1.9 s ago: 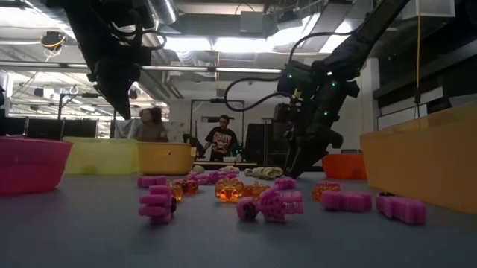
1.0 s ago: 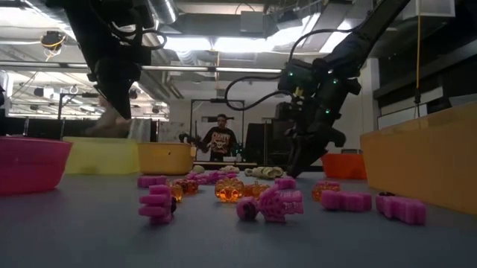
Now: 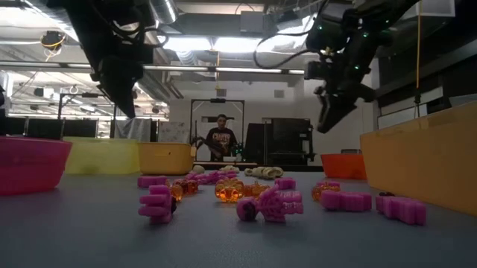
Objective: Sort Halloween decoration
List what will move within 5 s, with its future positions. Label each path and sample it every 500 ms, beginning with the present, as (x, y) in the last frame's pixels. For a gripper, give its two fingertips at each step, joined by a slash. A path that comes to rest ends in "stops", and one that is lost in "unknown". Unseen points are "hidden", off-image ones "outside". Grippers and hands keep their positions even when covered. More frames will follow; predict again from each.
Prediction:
black toy spider: (322, 129) (336, 134) (340, 135) hidden hidden hidden hidden hidden hidden hidden hidden
robot's left gripper: (130, 114)/(134, 117) (143, 110)/(148, 111) (168, 97)/(172, 97) (179, 87)/(184, 87) (199, 65)/(204, 63) (231, 67)/(235, 62) (241, 117)/(241, 113) (235, 146)/(235, 141) (225, 153)/(226, 151) (216, 186)/(218, 187) (216, 187)/(217, 188)
robot's right gripper: (323, 133)/(320, 132) (337, 138)/(334, 137) (341, 140)/(338, 138) (342, 140)/(336, 138) (343, 140)/(334, 137) (342, 140)/(334, 137) (342, 140)/(334, 137) (342, 140)/(334, 137) (342, 140)/(334, 137) (342, 140)/(334, 137) (338, 139)/(330, 136)

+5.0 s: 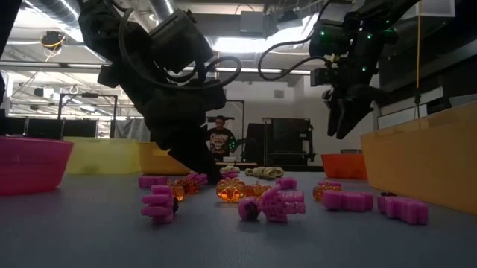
pink toy skeleton: (214, 177) (215, 177) (200, 150) (130, 98) (51, 113) hidden hidden hidden hidden hidden hidden
robot's left gripper: (216, 187)/(217, 188) (215, 188)/(216, 188) (199, 149)/(199, 149) (121, 106)/(120, 104) outside outside (27, 134)/outside (29, 134)/outside (25, 134)/outside stops
robot's right gripper: (338, 139)/(330, 136) (338, 139)/(330, 136) (337, 139)/(330, 136) (312, 127)/(313, 129) (279, 84)/(278, 97) (282, 42)/(274, 61) (282, 29)/(269, 53) (264, 81)/(250, 98) (255, 144)/(240, 147) (262, 198)/(246, 189) (259, 217)/(242, 204)

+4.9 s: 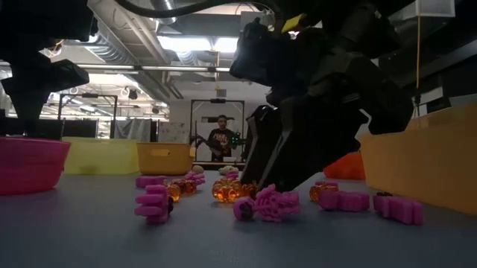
translucent orange pumpkin: (254, 191) (254, 191) (255, 188) (261, 159) (304, 100) (391, 82) (434, 69) hidden hidden hidden hidden
robot's left gripper: (24, 133)/outside (25, 133)/outside (26, 133)/outside (26, 133)/outside (50, 131)/(19, 127) (69, 122)/(42, 117) (84, 116)/(60, 111) (118, 101)/(97, 97) (172, 83)/(158, 79) (186, 87)/(177, 82) (173, 146)/(156, 147)
robot's right gripper: (258, 216)/(242, 204) (258, 217)/(244, 207) (254, 215)/(247, 210) (255, 160)/(248, 159) (311, 98)/(299, 101) (406, 87)/(388, 87) (454, 75)/(430, 76) (468, 75)/(423, 77) (466, 76)/(413, 77) (456, 75)/(404, 78) (433, 75)/(388, 77)

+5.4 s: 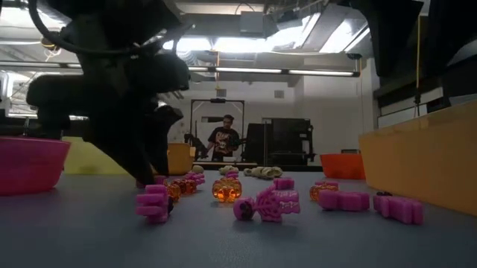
pink toy skeleton: (152, 182) (152, 182) (152, 182) (152, 182) (154, 180) (148, 165) (94, 134) (40, 104) (13, 88) hidden hidden
robot's left gripper: (167, 179)/(151, 184) (160, 184)/(143, 187) (157, 185)/(144, 187) (152, 186)/(147, 186) (152, 186)/(149, 186) (158, 165)/(155, 166) (147, 109)/(143, 108) (45, 94)/(40, 92) (6, 86)/outside outside (16, 85)/outside
robot's right gripper: (428, 75)/(384, 77) (424, 74)/(381, 77) (424, 74)/(381, 77) (424, 74)/(381, 77) (424, 74)/(381, 77) (423, 74)/(380, 76) (426, 75)/(382, 77) (370, 84)/(340, 76) (310, 108)/(292, 102) (284, 120)/(277, 117) (275, 121)/(271, 120)

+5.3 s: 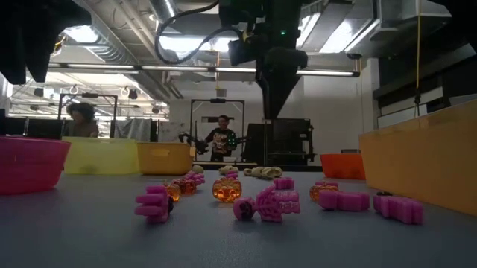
black toy spider: hidden hidden hidden hidden hidden (266, 175) (266, 175) (264, 167) (273, 140) (294, 129) (325, 133)
robot's left gripper: (35, 85)/(14, 84) (37, 85)/(16, 83) (38, 85)/(17, 83) (37, 85)/(17, 83) (37, 85)/(17, 83) (37, 85)/(17, 83) (37, 85)/(17, 83) (38, 85)/(18, 83) (63, 84)/(47, 84) (114, 94)/(101, 95) (180, 99)/(171, 102)
robot's right gripper: (270, 121)/(267, 120) (260, 145)/(258, 142) (265, 166)/(260, 163) (263, 172)/(258, 166) (267, 181)/(262, 175) (267, 181)/(263, 177) (266, 181)/(264, 178) (260, 169)/(258, 167) (271, 139)/(268, 139) (295, 125)/(292, 127) (341, 132)/(337, 132)

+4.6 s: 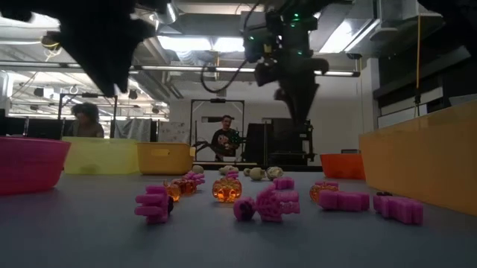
black toy spider: (298, 127) (330, 135) (356, 147) hidden hidden hidden hidden hidden hidden hidden hidden
robot's left gripper: (124, 96)/(112, 97) (198, 98)/(191, 100) (242, 88)/(243, 90) (240, 91)/(243, 92) (240, 98)/(243, 99) (240, 141)/(239, 143) (236, 166)/(234, 168) (231, 171)/(229, 173) stops
robot's right gripper: (302, 126)/(299, 128) (345, 135)/(341, 134) (360, 150)/(356, 149) (353, 152)/(345, 149) (343, 153)/(335, 149) (348, 151)/(340, 145) stops

